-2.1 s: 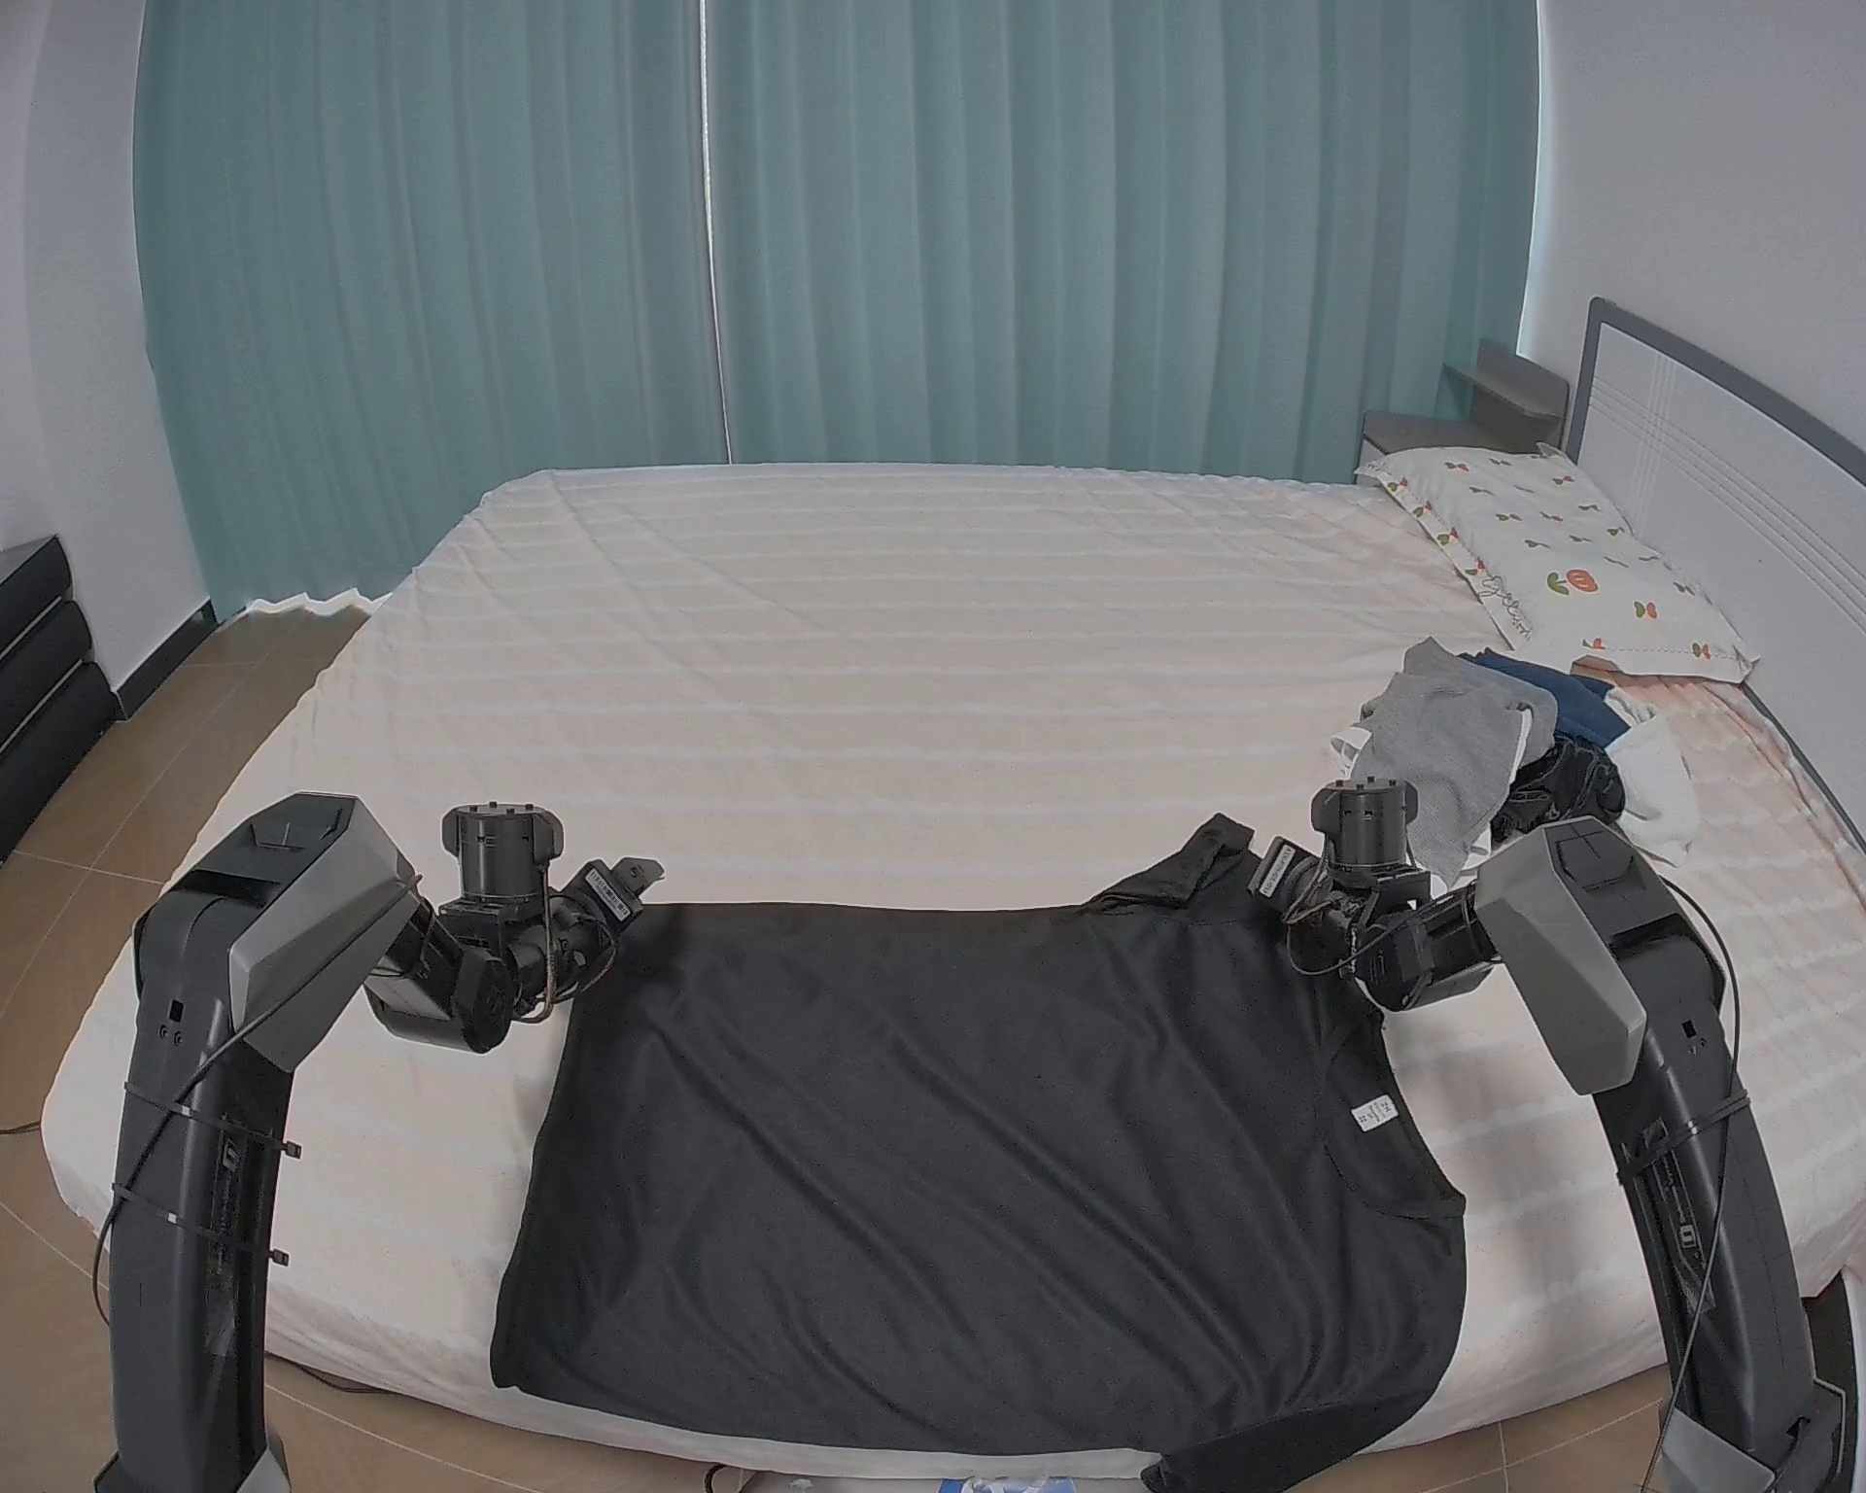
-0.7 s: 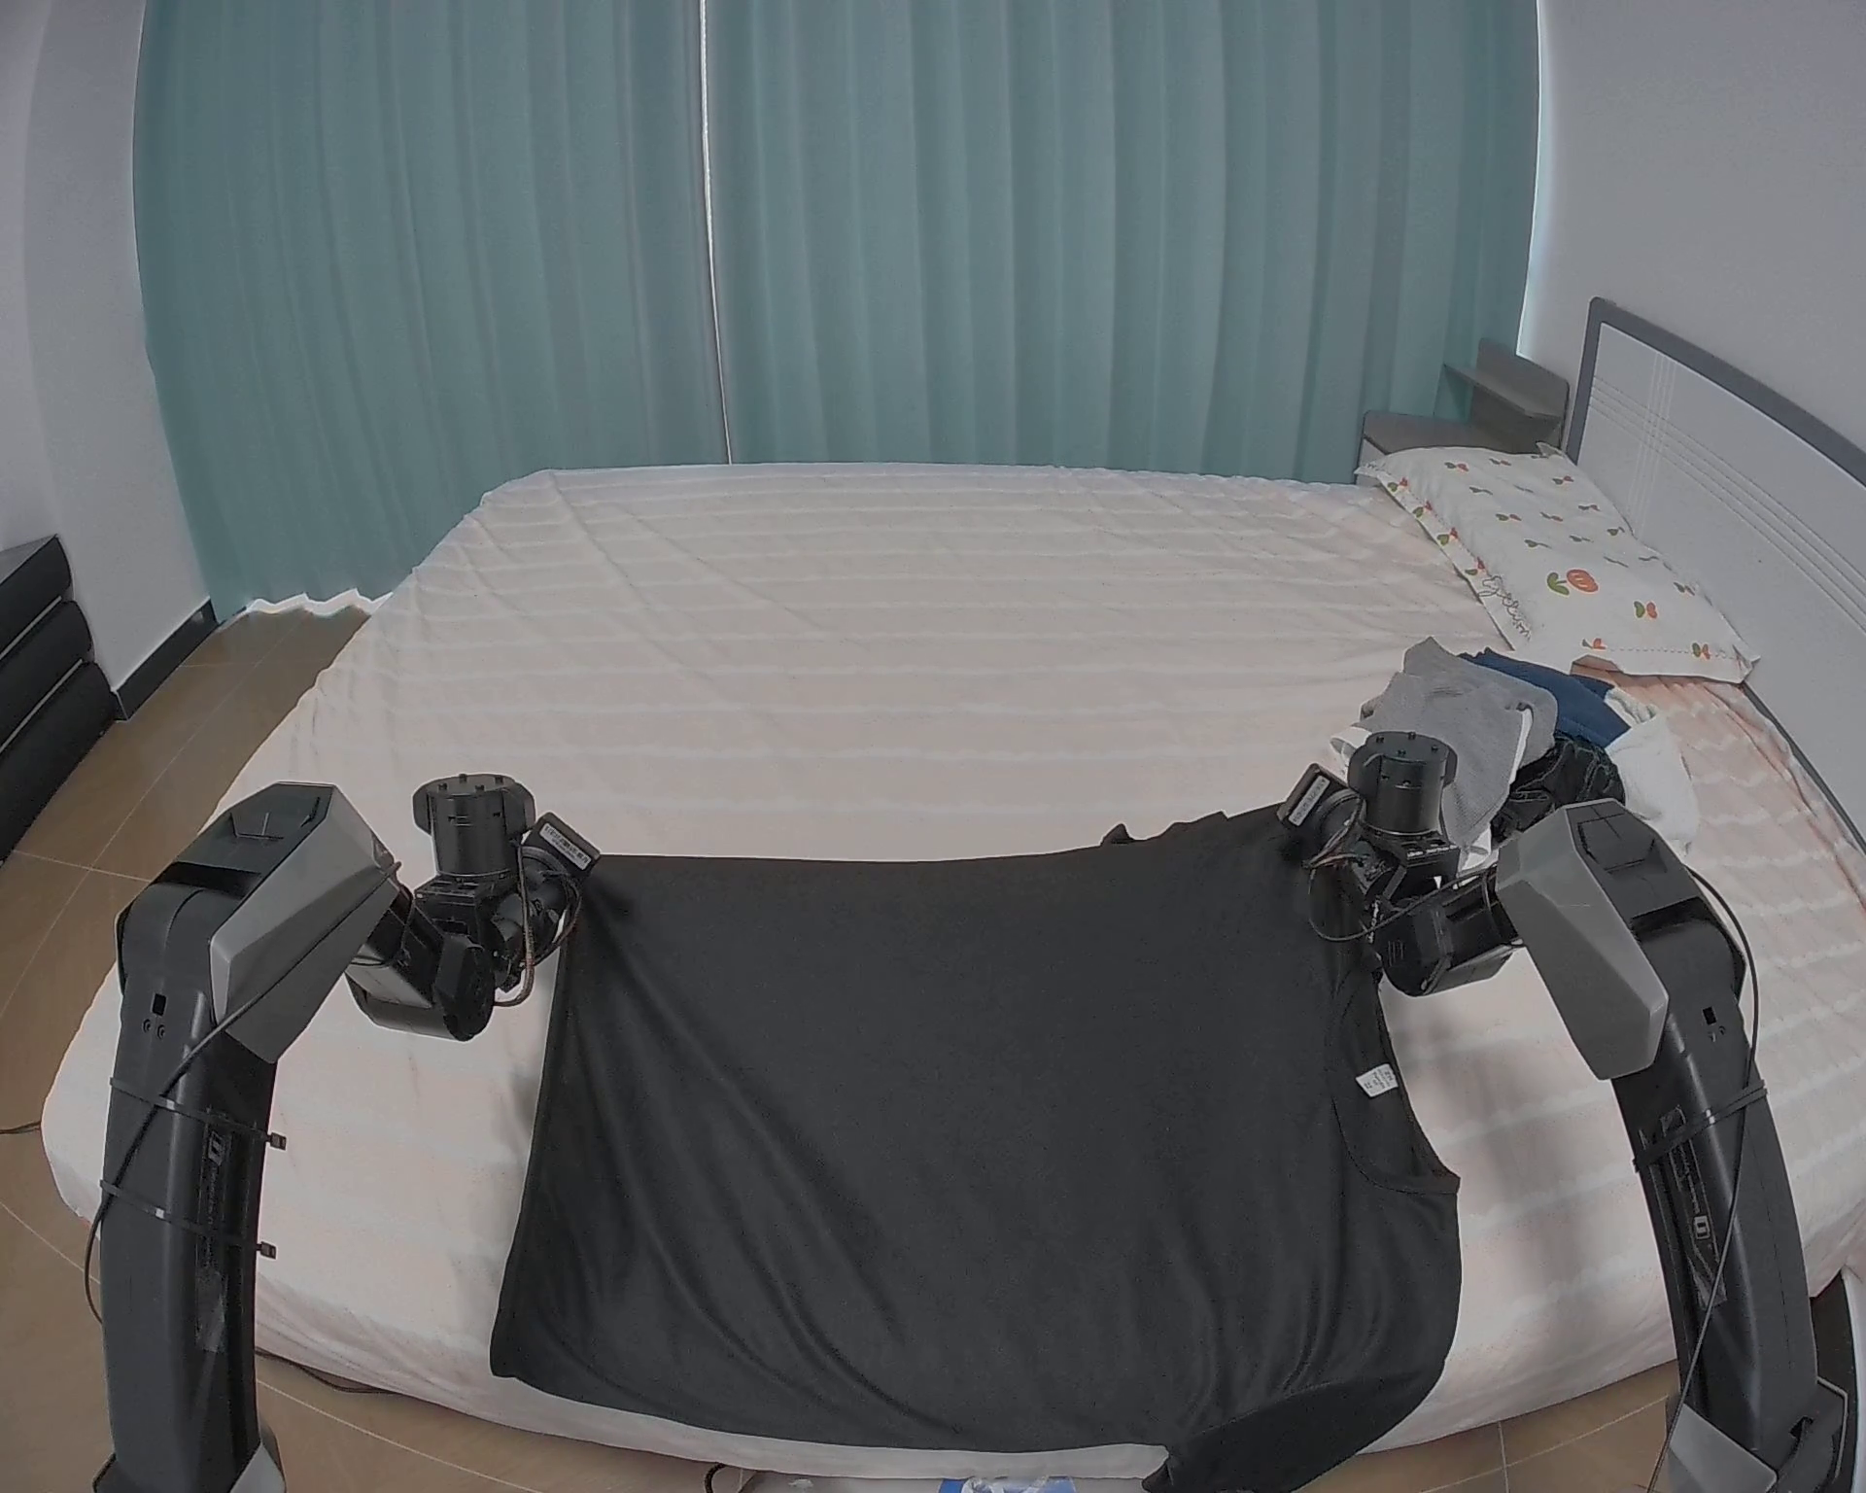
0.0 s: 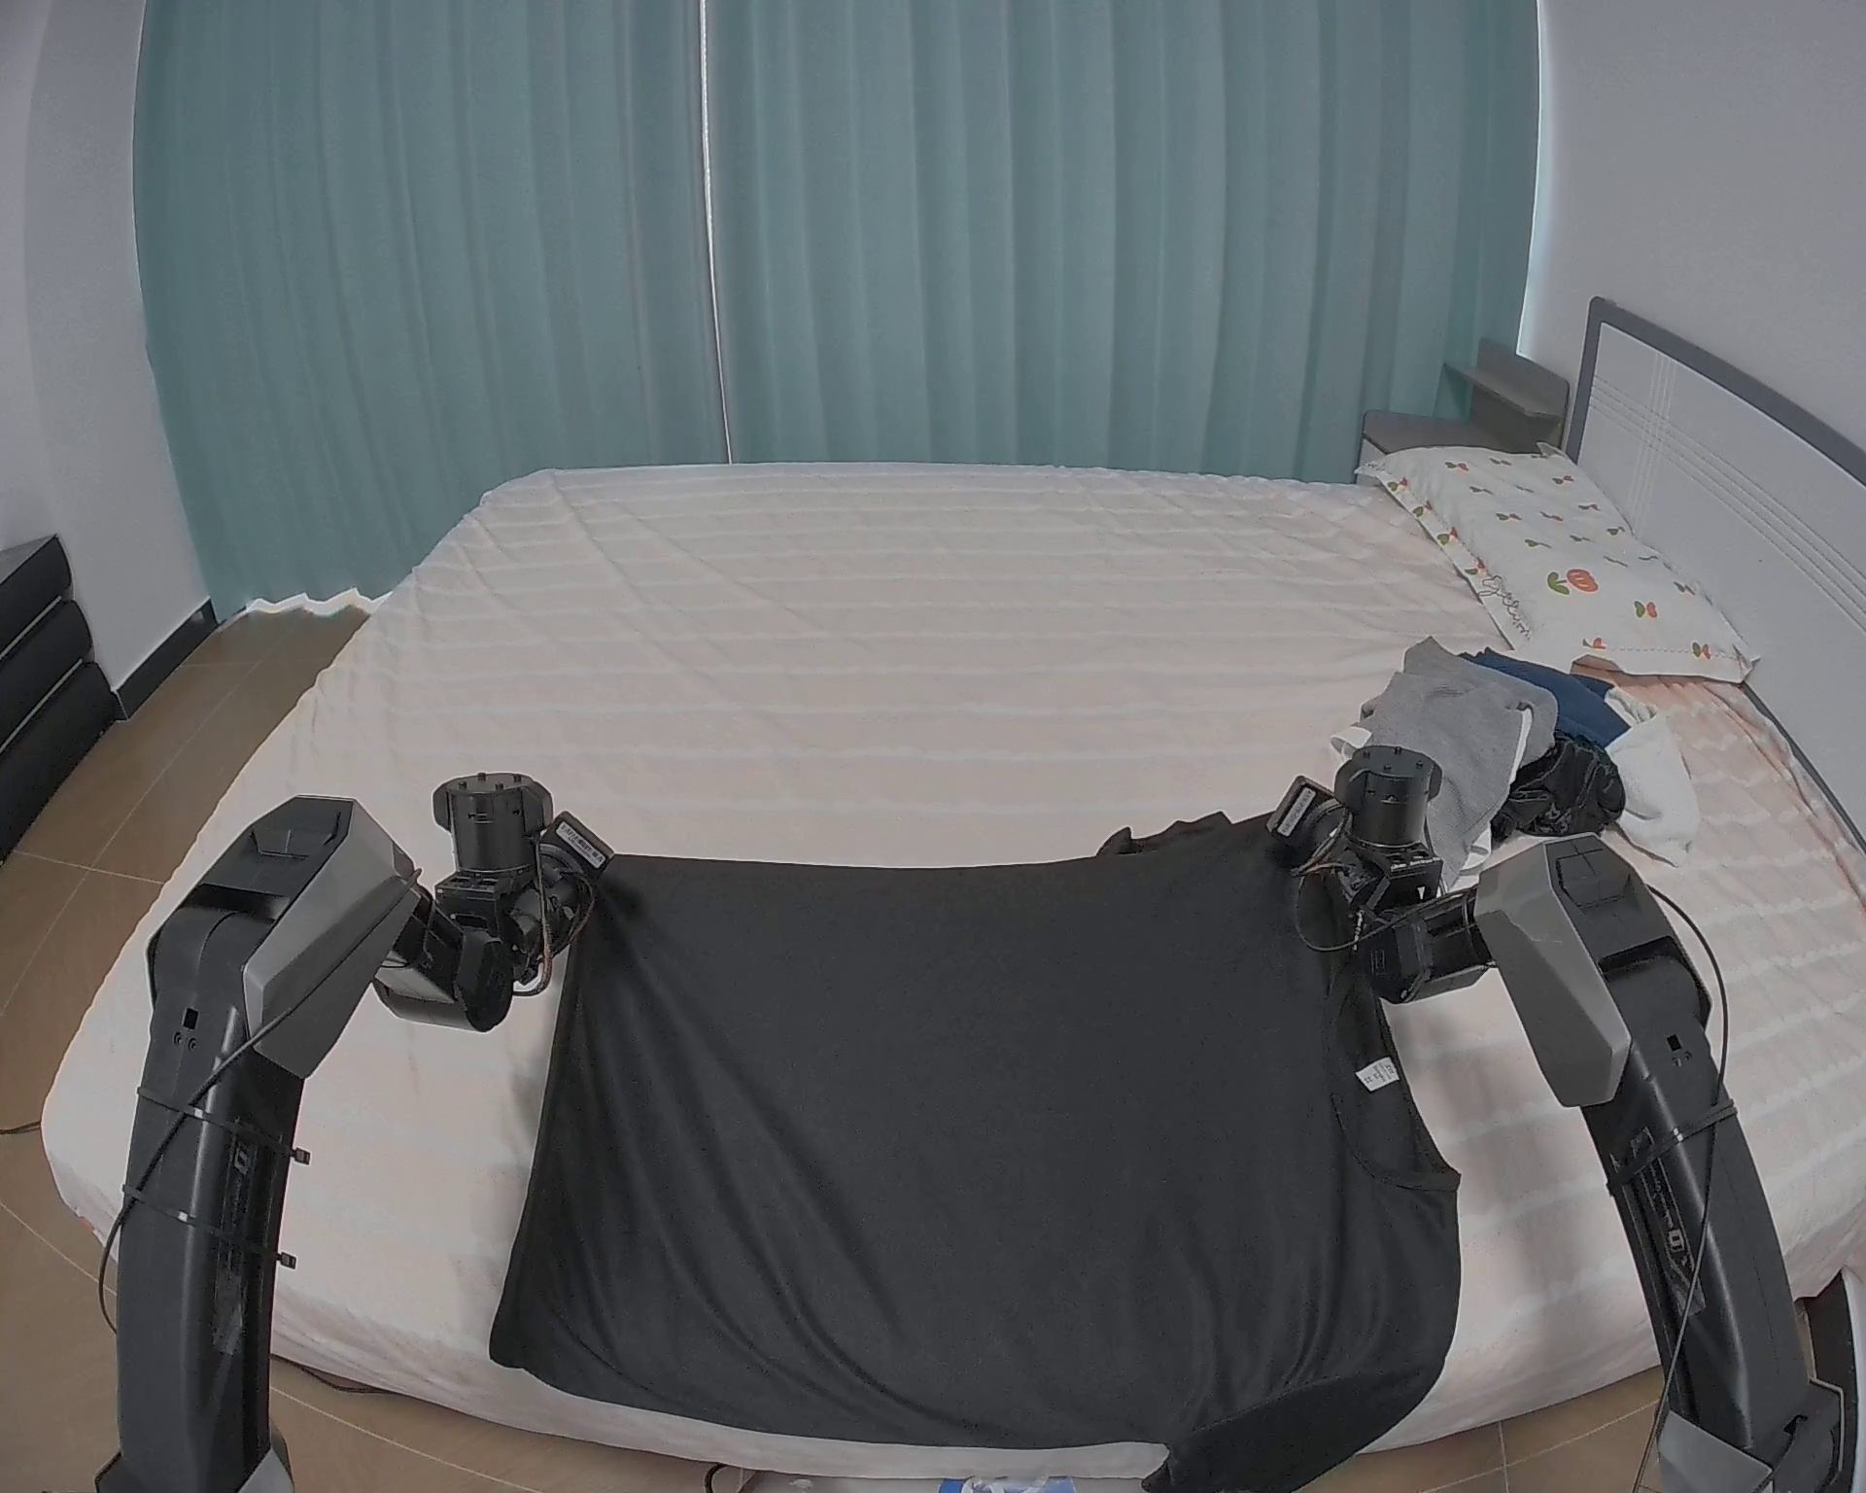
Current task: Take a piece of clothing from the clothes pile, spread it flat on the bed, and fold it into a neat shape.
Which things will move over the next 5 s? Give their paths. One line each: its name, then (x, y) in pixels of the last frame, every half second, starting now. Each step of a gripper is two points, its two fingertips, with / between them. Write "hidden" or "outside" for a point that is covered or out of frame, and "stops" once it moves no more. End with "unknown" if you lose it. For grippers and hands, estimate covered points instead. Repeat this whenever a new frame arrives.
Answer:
black T-shirt: (991, 1146) (988, 1158) (988, 1158) (988, 1158) (988, 1158) (993, 1110) (998, 1063) (1000, 1044) stops
robot's left gripper: (575, 855)/(578, 851) (574, 853)/(578, 849) (572, 870)/(587, 849) (541, 915)/(603, 833) (532, 895)/(600, 807) (544, 1081)/(628, 994) (544, 1147)/(639, 1087) (515, 1193)/(613, 1156) (523, 1203)/(622, 1173) (544, 1186)/(625, 1165) (558, 1199)/(564, 1198)
robot's right gripper: (1323, 783)/(1328, 785) (1341, 747)/(1345, 750) (1321, 787)/(1342, 799) (1297, 837)/(1387, 880) (1355, 932)/(1450, 977) (1390, 1038)/(1474, 1084) (1395, 1129)/(1469, 1171) (1372, 1194)/(1448, 1224) (1366, 1212)/(1443, 1241) stops

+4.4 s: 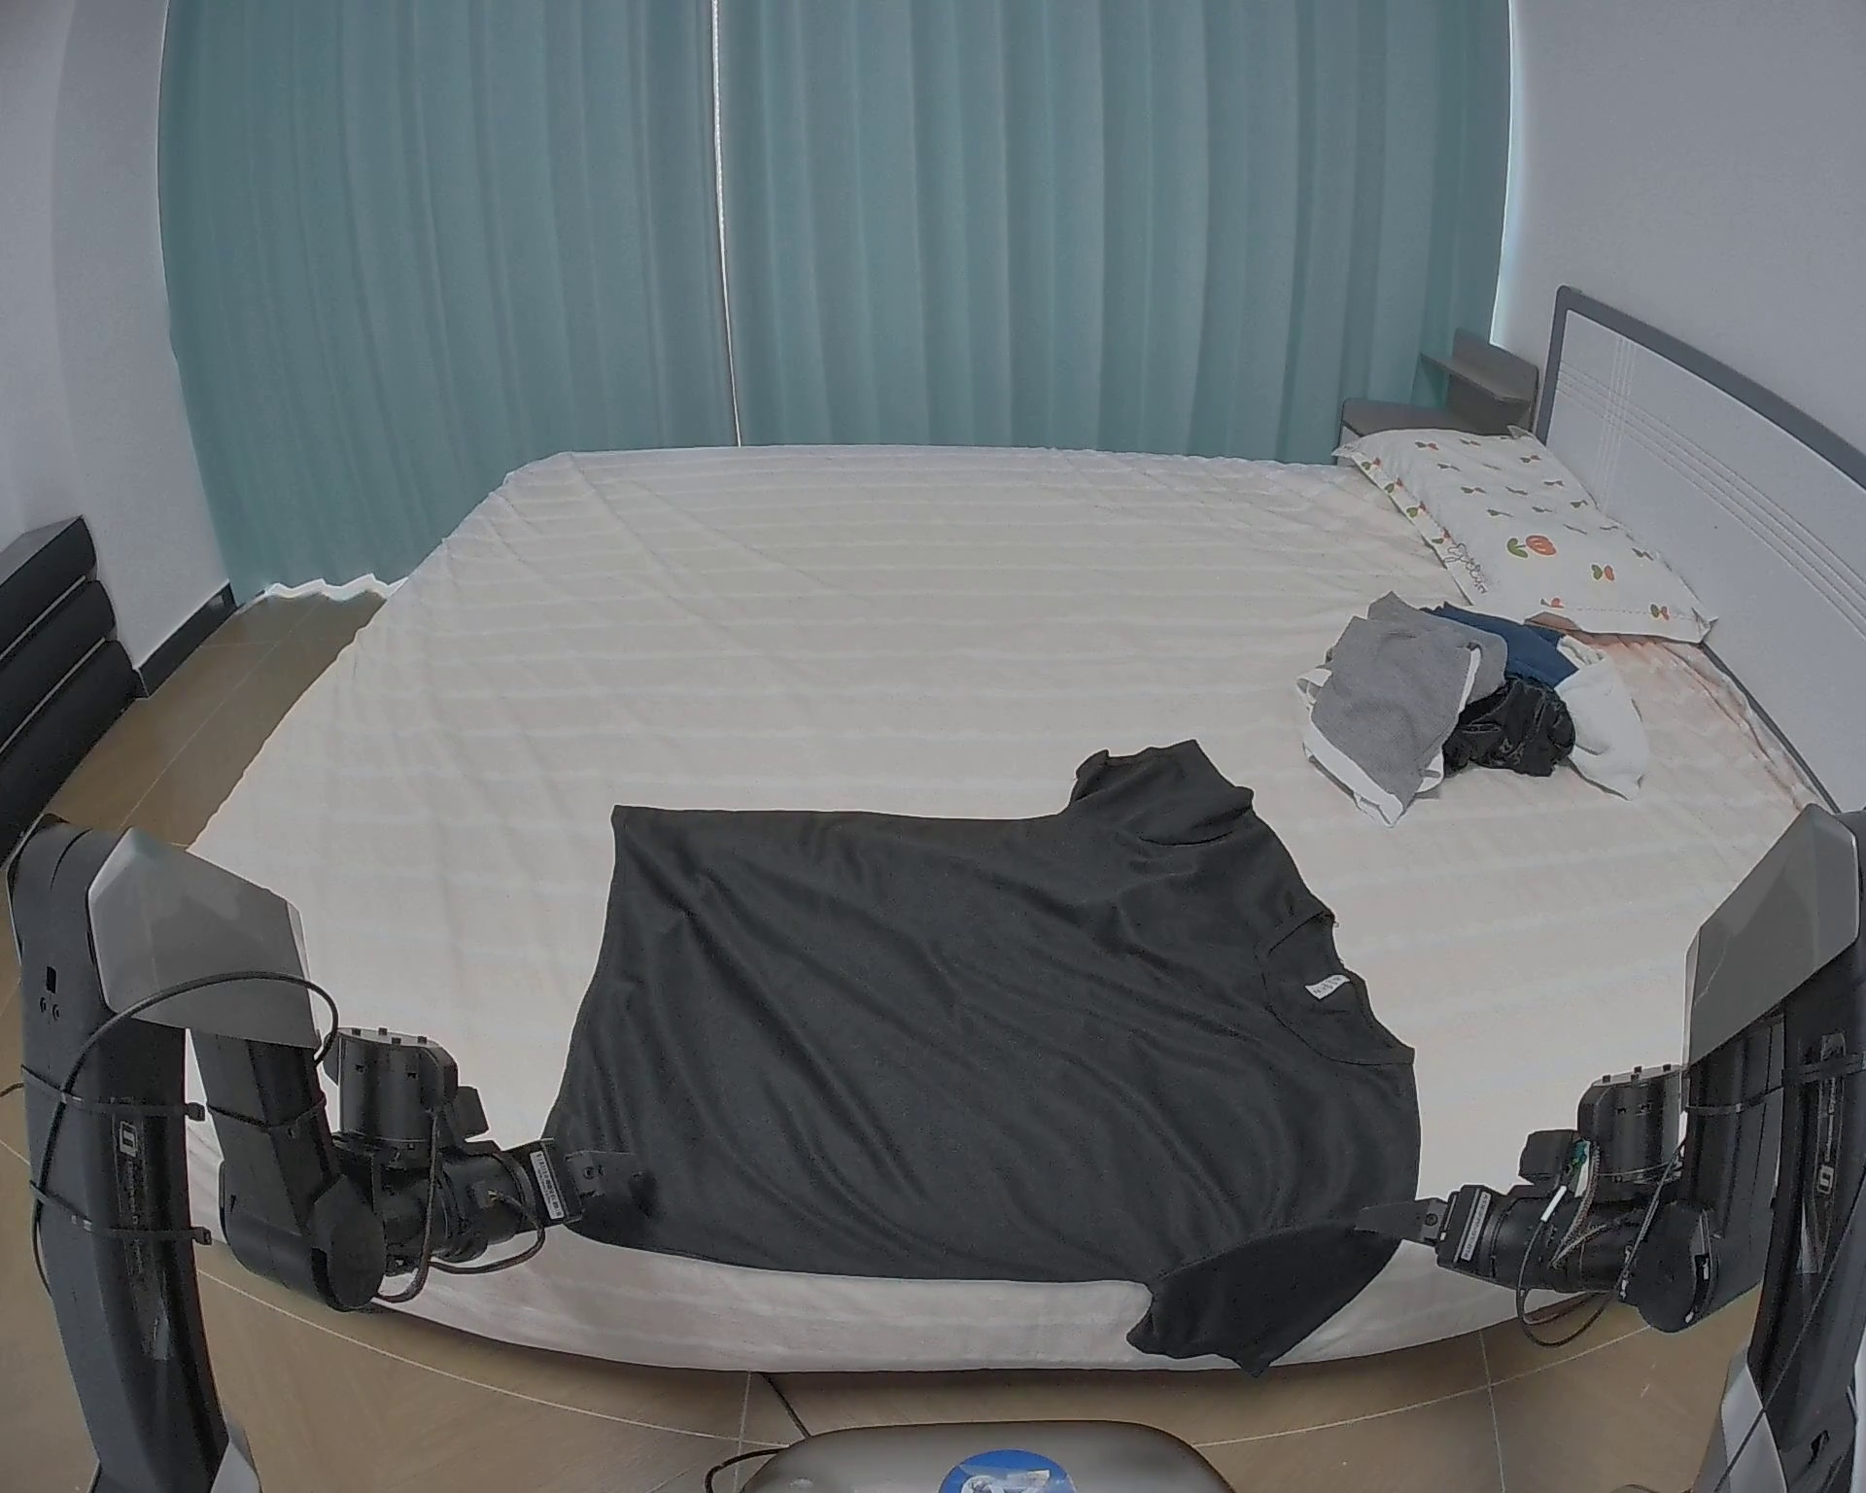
robot's left gripper: (537, 1188)/(635, 1161) (559, 1191)/(565, 1189) (559, 1204)/(565, 1201) (560, 1185)/(566, 1183) stops
robot's right gripper: (1365, 1212)/(1442, 1240) (1365, 1209)/(1441, 1237) (1346, 1183)/(1423, 1210) (1375, 1153)/(1386, 1157) (1388, 1065)/(1392, 1068) (1385, 1024)/(1389, 1027) (1350, 1025)/(1419, 1072) (1357, 1095)/(1423, 1140) (1322, 1132)/(1394, 1166) (1307, 1132)/(1380, 1164) (1315, 1134)/(1372, 1158)

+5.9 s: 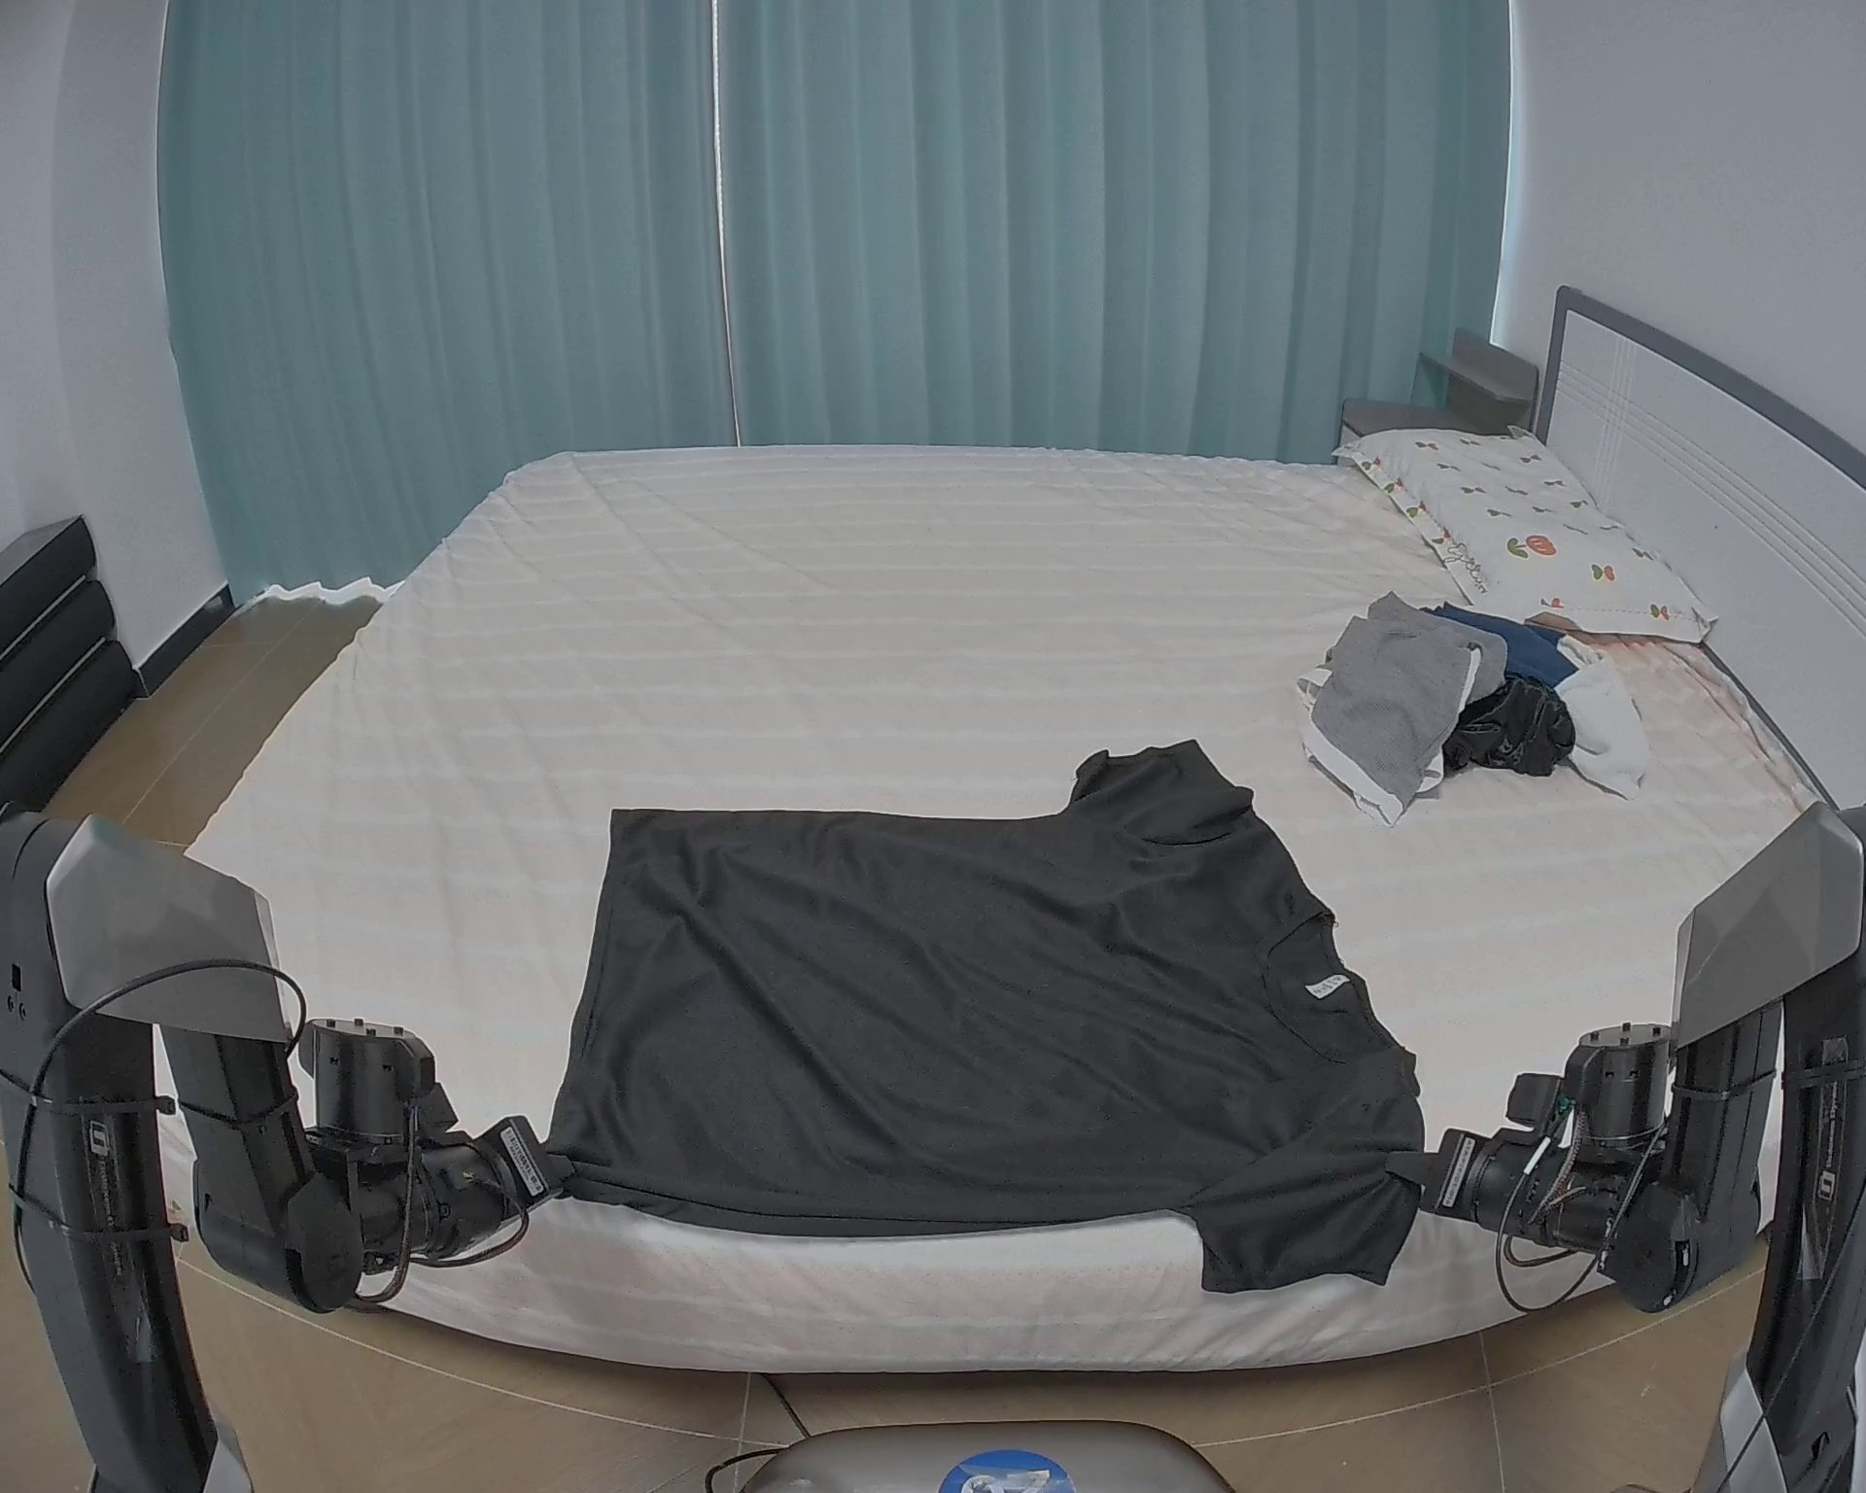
black T-shirt: (997, 1021) (997, 1033) (994, 1057) (991, 1080) (990, 1058) (988, 1035) (984, 1017) (979, 1003) stops
robot's left gripper: (562, 1167)/(567, 1163) (532, 1187)/(539, 1185) (500, 1219)/(507, 1219) (491, 1273)/(498, 1274) (486, 1293)/(494, 1295) (489, 1194)/(496, 1192) (473, 1077)/(479, 1073) (487, 1056)/(493, 1052) (518, 1030)/(523, 1025) (539, 1018)/(543, 1012) (546, 1038)/(561, 1019)
robot's right gripper: (1398, 1151)/(1402, 1152) (1423, 1202)/(1427, 1203) (1423, 1257)/(1428, 1257) (1439, 1298)/(1444, 1298) (1452, 1262)/(1457, 1262) (1461, 1142)/(1466, 1142) (1452, 1085)/(1456, 1086) (1437, 1044)/(1441, 1045) (1405, 999)/(1409, 1000) (1370, 976)/(1374, 977) (1347, 984)/(1364, 988)

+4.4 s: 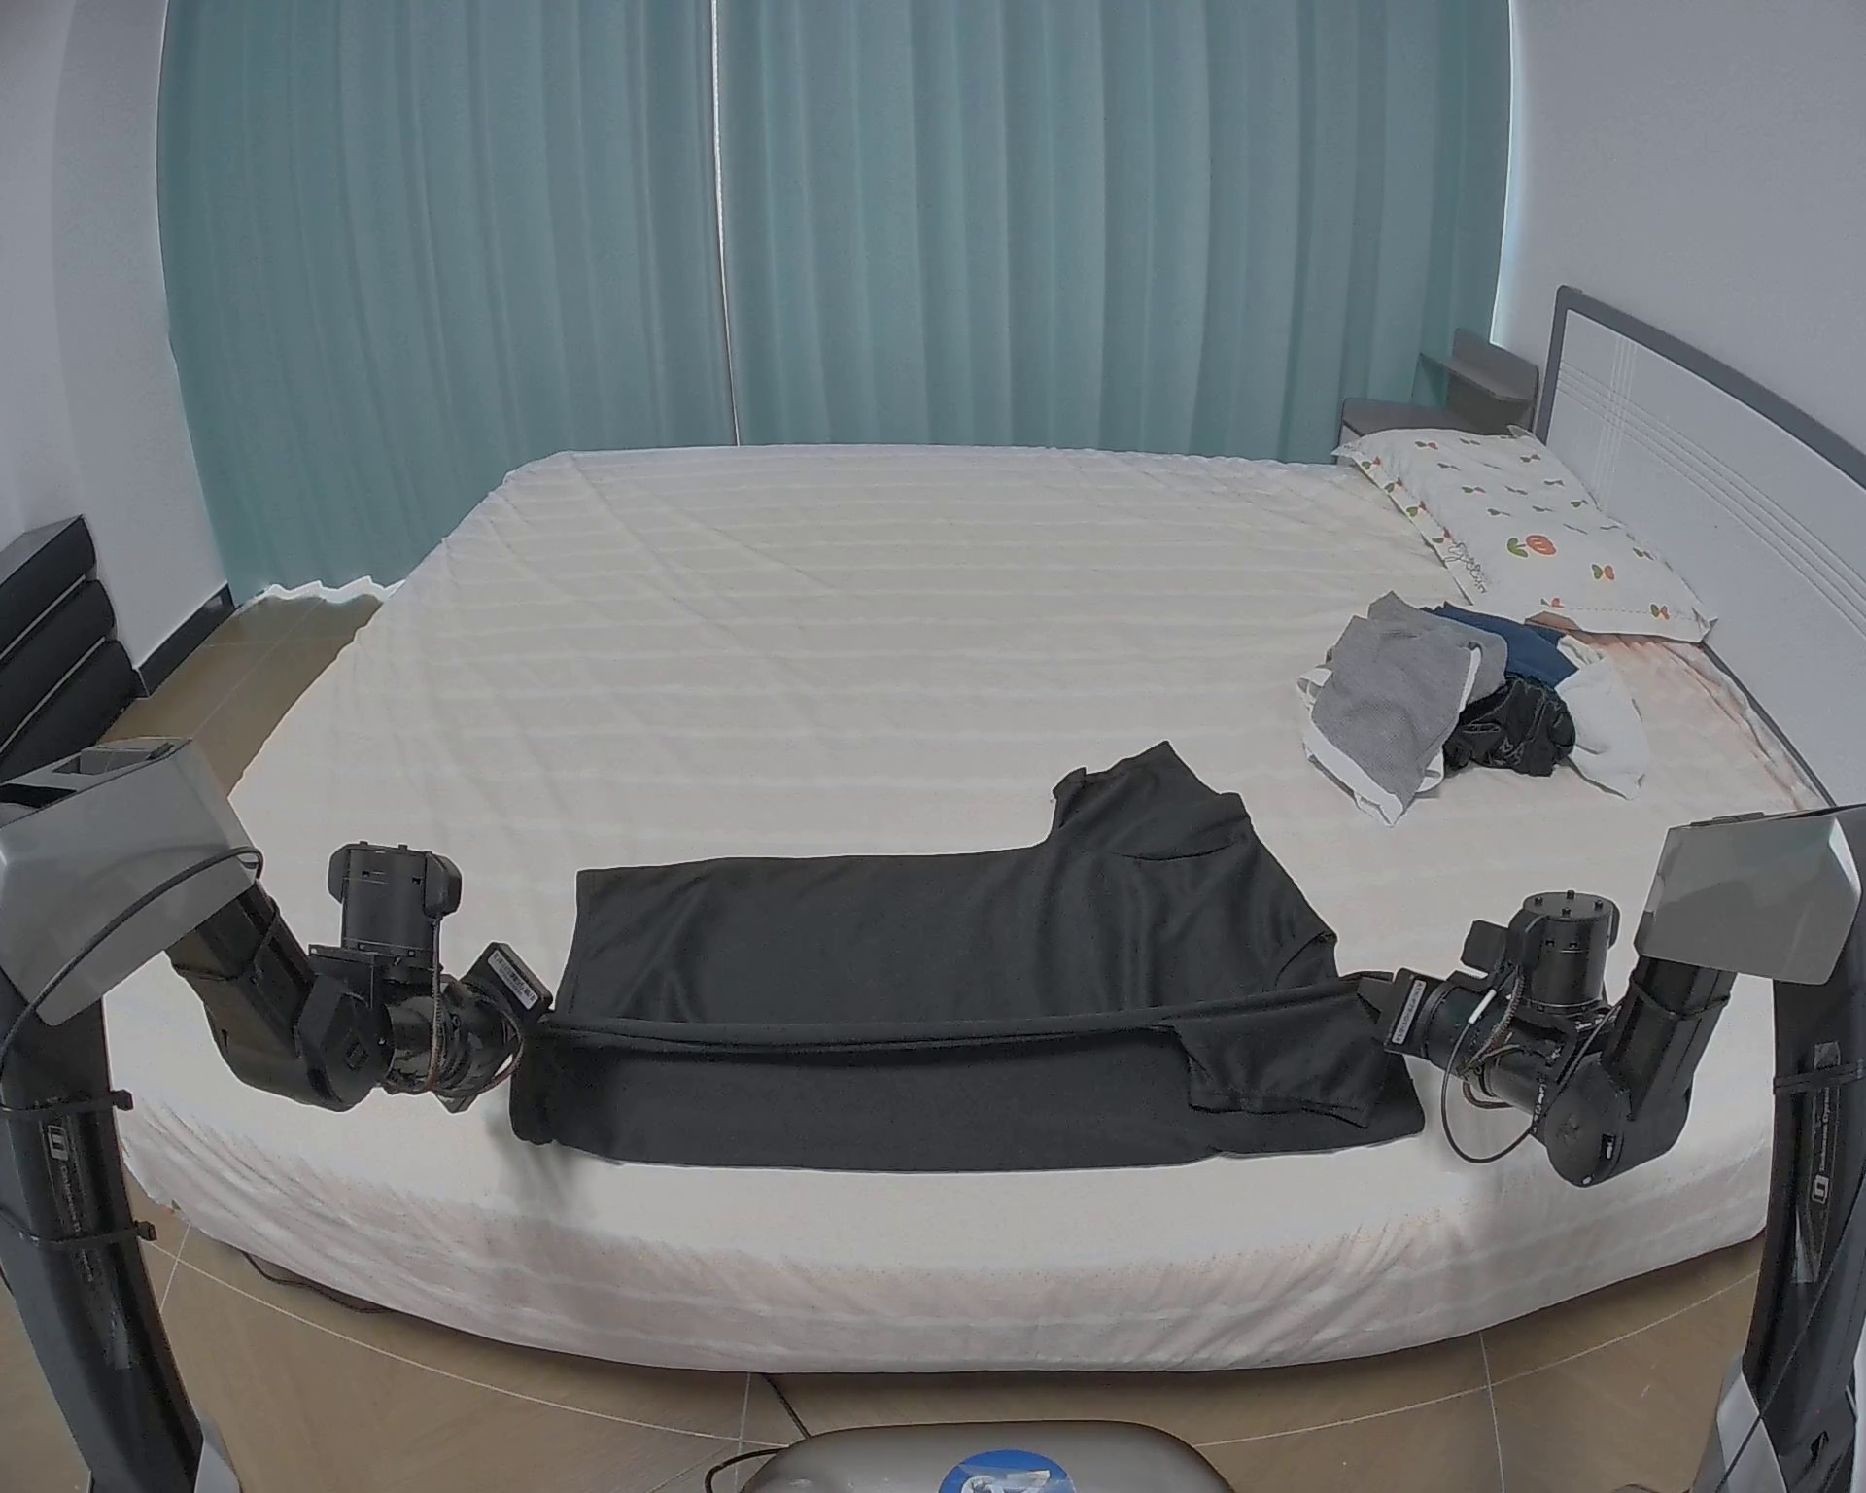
robot's left gripper: (533, 1023)/(538, 1018) (550, 1028)/(555, 1022) (518, 1074)/(590, 984) (506, 1080)/(566, 975) (508, 1098)/(562, 988) stops
robot's right gripper: (1374, 976)/(1379, 977) (1355, 986)/(1360, 987) (1322, 949)/(1404, 985) (1354, 974)/(1414, 1056) (1285, 1075)/(1353, 1155) (1263, 1072)/(1332, 1152) (1245, 1073)/(1315, 1151) (1240, 1069)/(1313, 1146) (1242, 1081)/(1318, 1156) (1276, 1121)/(1283, 1128) (1289, 1092)/(1293, 1096)

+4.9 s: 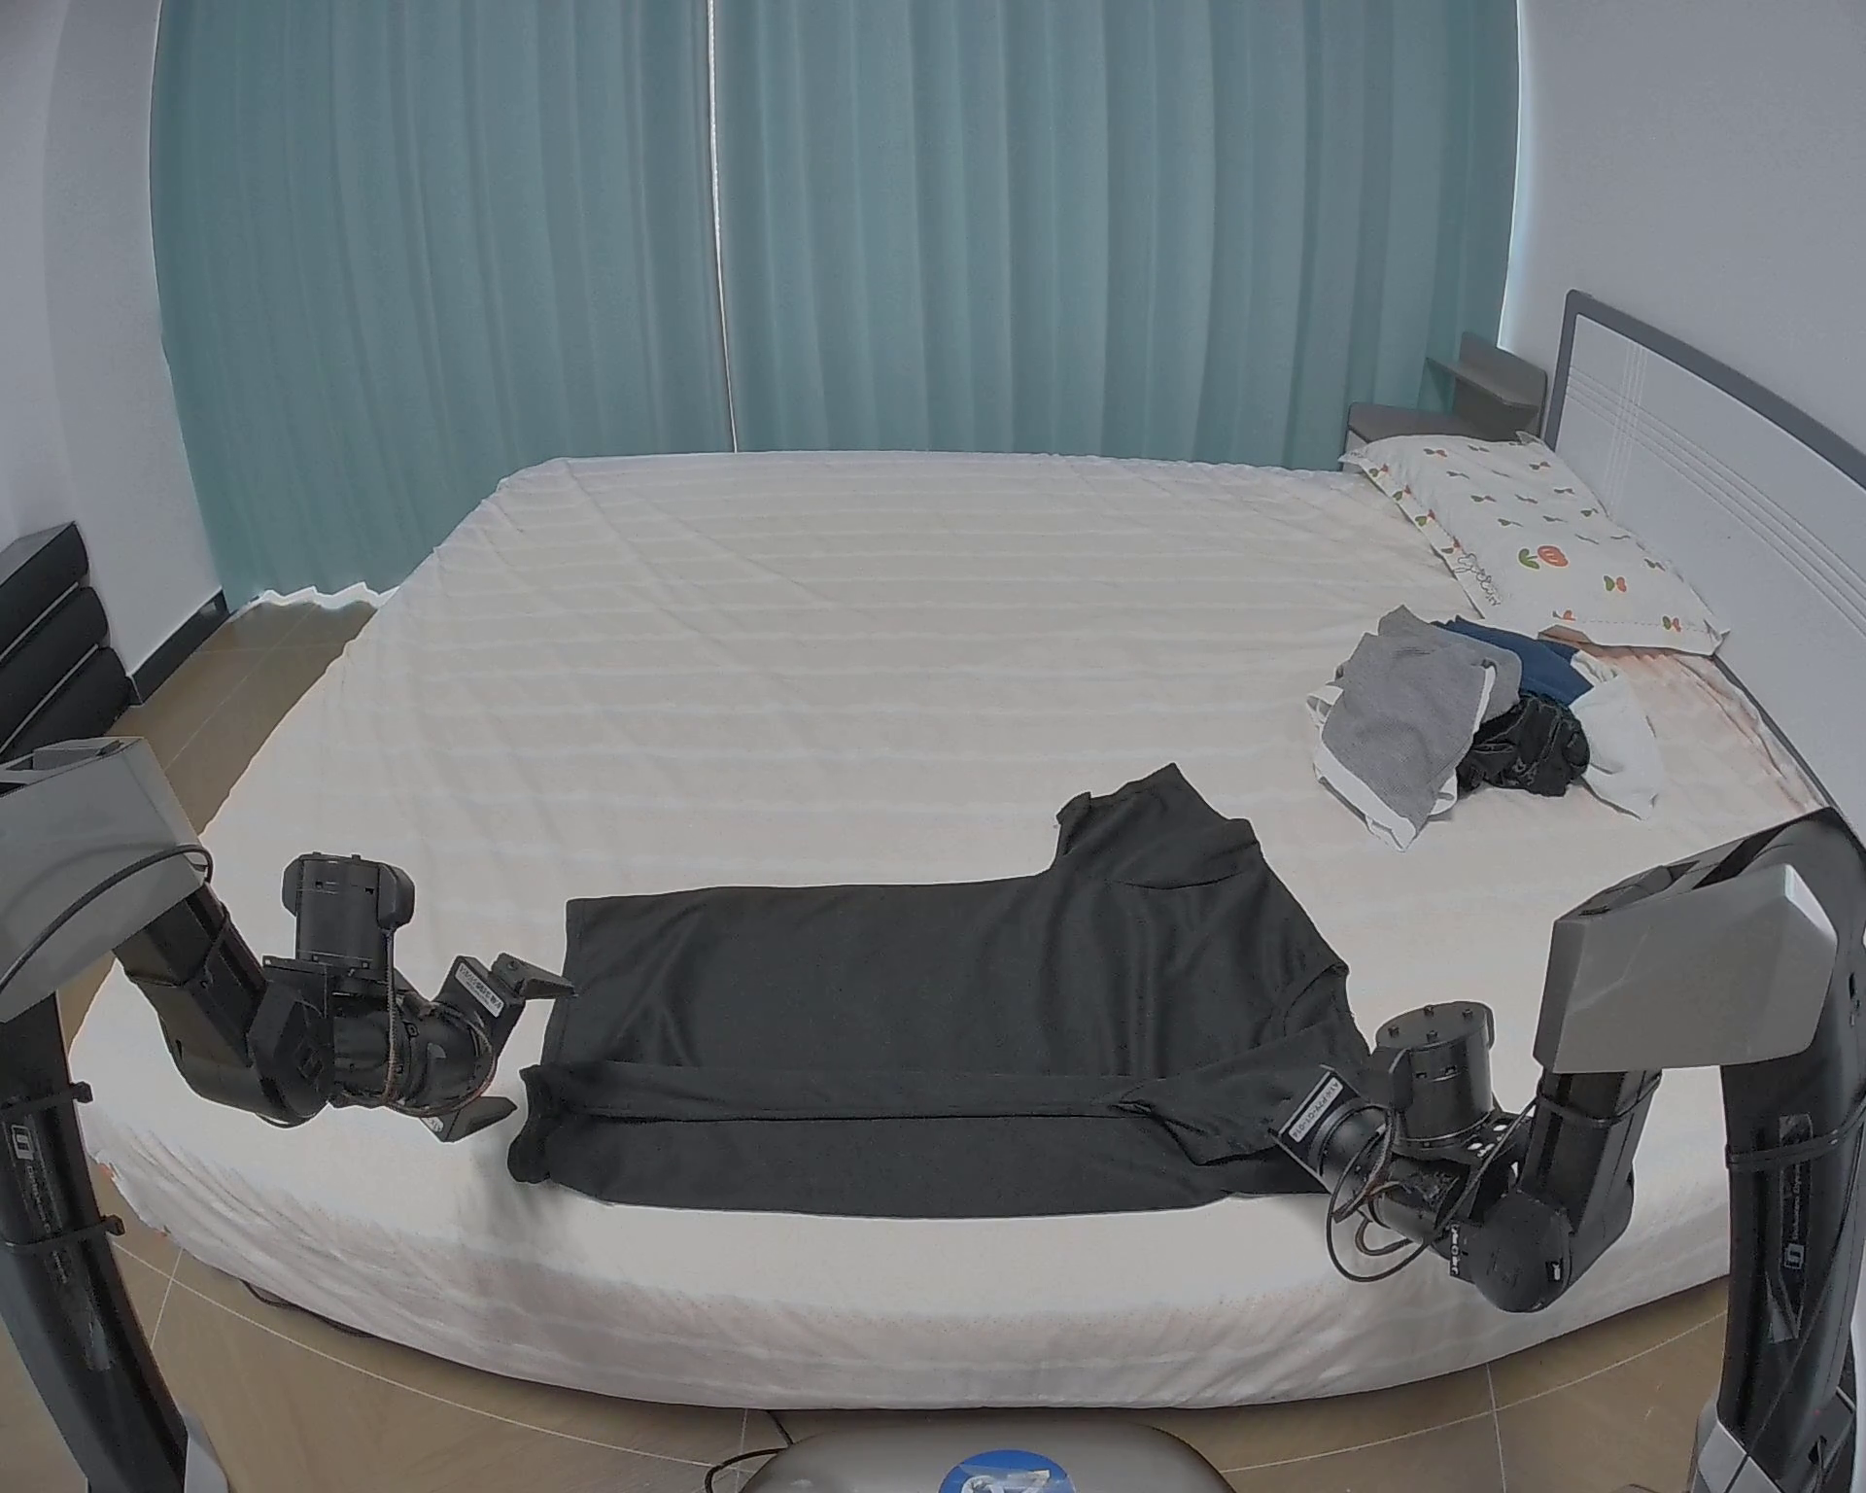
black T-shirt: (974, 1035) (974, 1035) (974, 1035) (976, 1035) (974, 1059) stops
robot's left gripper: (511, 1099)/(567, 989) (511, 1099)/(567, 990) (511, 1099)/(567, 990) (511, 1098)/(567, 988) (510, 1098)/(566, 989) (509, 1131)/(584, 1038) (515, 1125)/(595, 1043) (536, 1091)/(541, 1087) stops
robot's right gripper: (1287, 1102)/(1291, 1106) (1291, 1091)/(1295, 1095) (1280, 1101)/(1305, 1123) (1285, 1066)/(1372, 1138) (1348, 1003)/(1421, 1085) (1350, 1015)/(1421, 1097) (1341, 1026)/(1413, 1106) (1335, 1040)/(1411, 1114) (1332, 1019)/(1407, 1087) (1321, 1031)/(1399, 1086) (1340, 1082)/(1373, 1100)

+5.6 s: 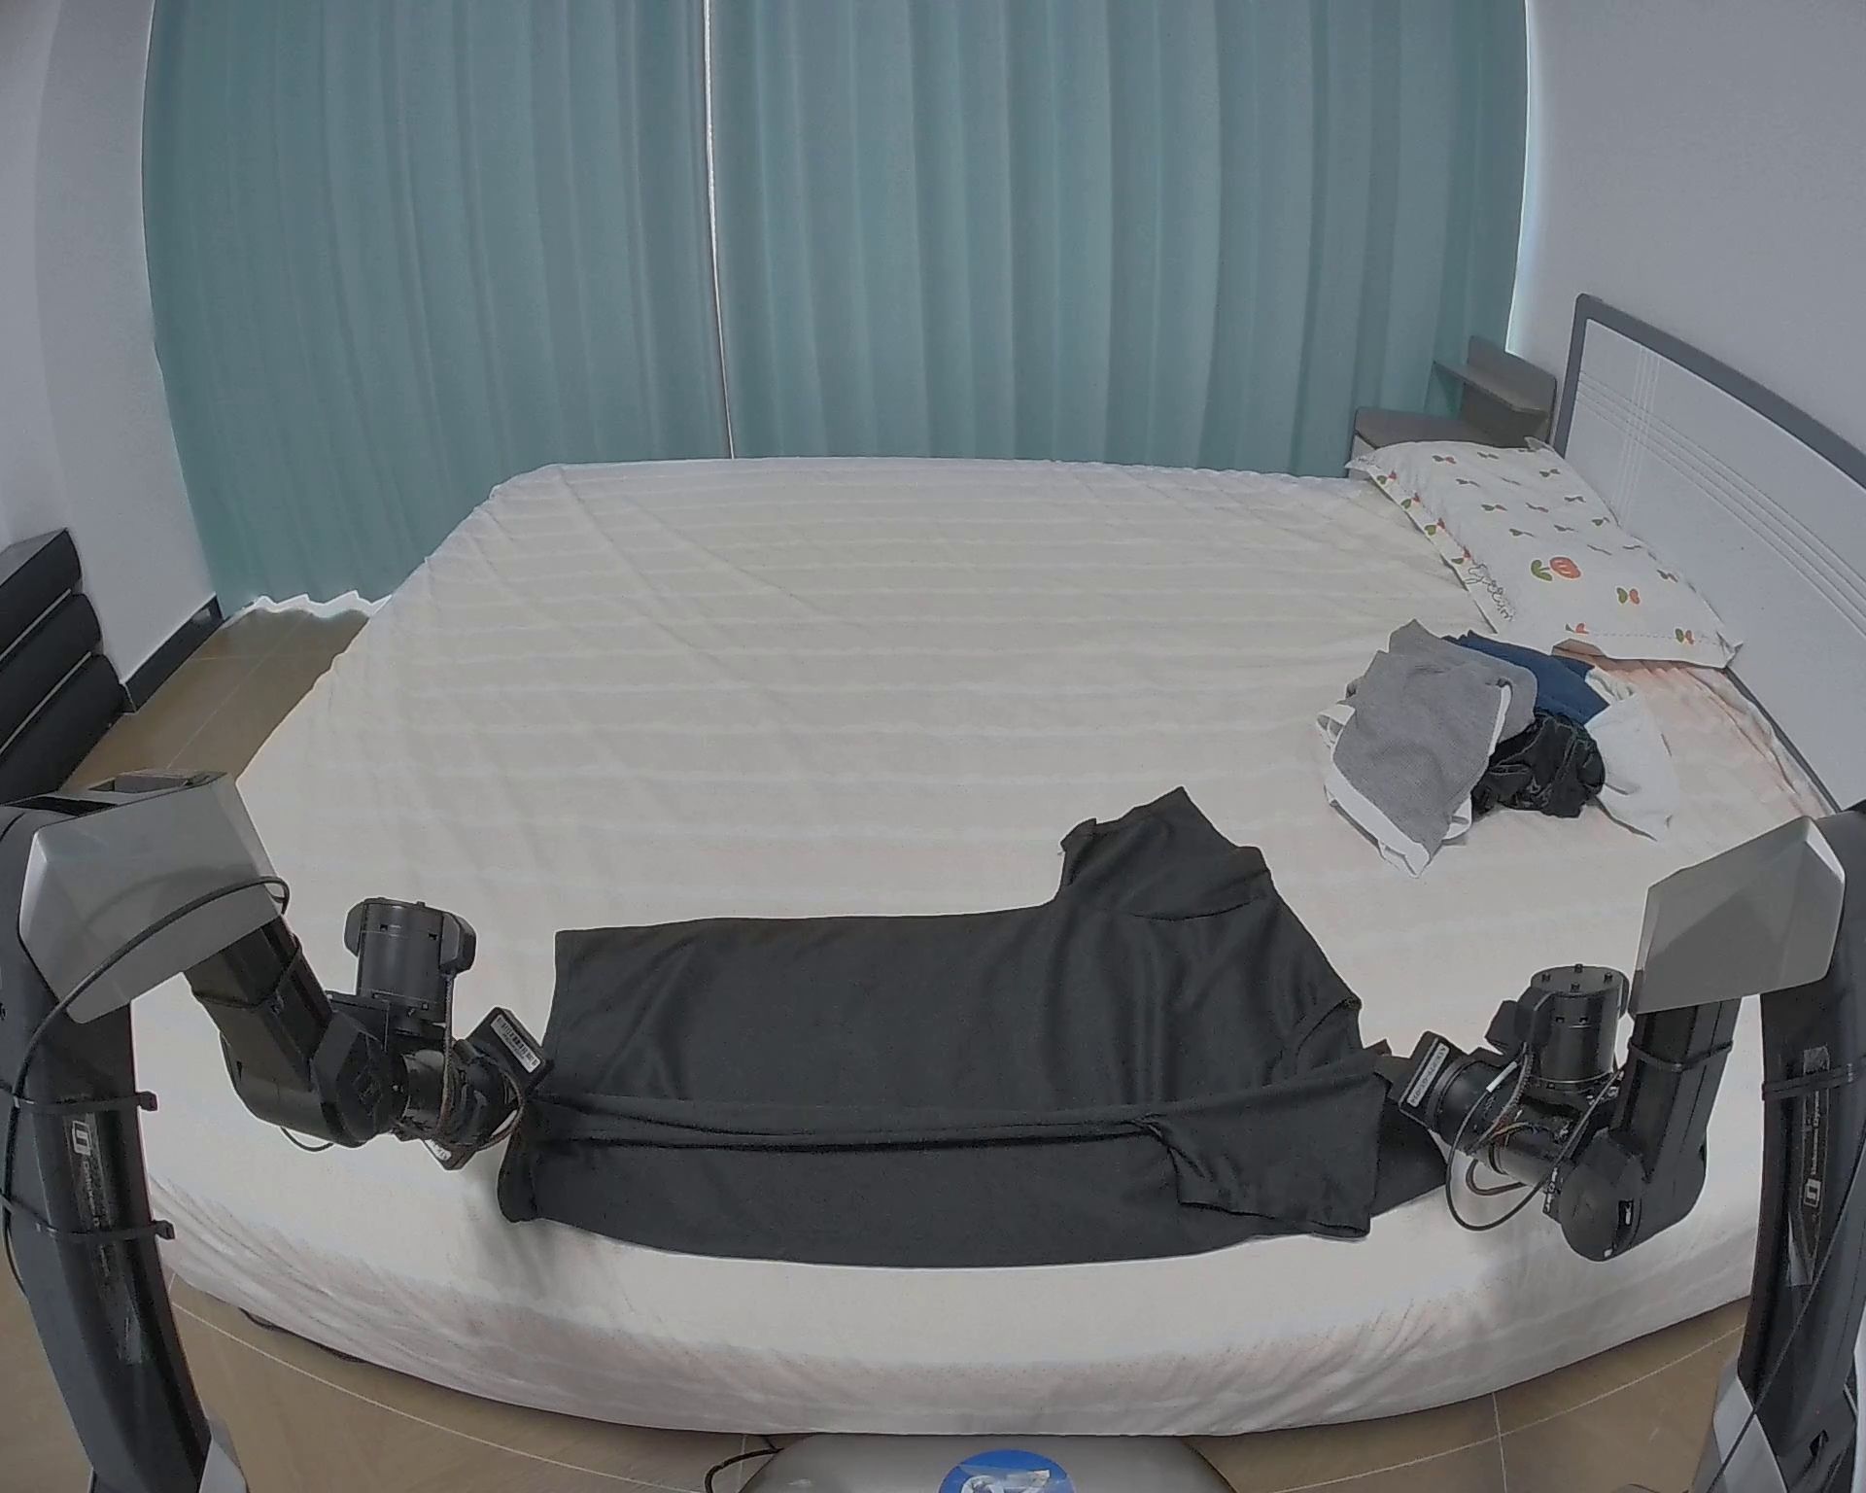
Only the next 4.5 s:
robot's left gripper: (527, 1092)/(532, 1087) (526, 1091)/(530, 1087) (504, 1111)/(553, 1060) (495, 1140)/(575, 1059) (483, 1162)/(578, 1132) (514, 1203)/(559, 1189) (514, 1192)/(520, 1190) stops
robot's right gripper: (1389, 1054)/(1394, 1057) (1390, 1040)/(1394, 1043) (1361, 1029)/(1405, 1064) (1377, 1018)/(1442, 1084) (1377, 1029)/(1442, 1095) (1373, 1034)/(1440, 1099) (1364, 1056)/(1441, 1108) (1377, 1124)/(1451, 1189) (1377, 1111)/(1445, 1183) (1422, 1154)/(1426, 1158)

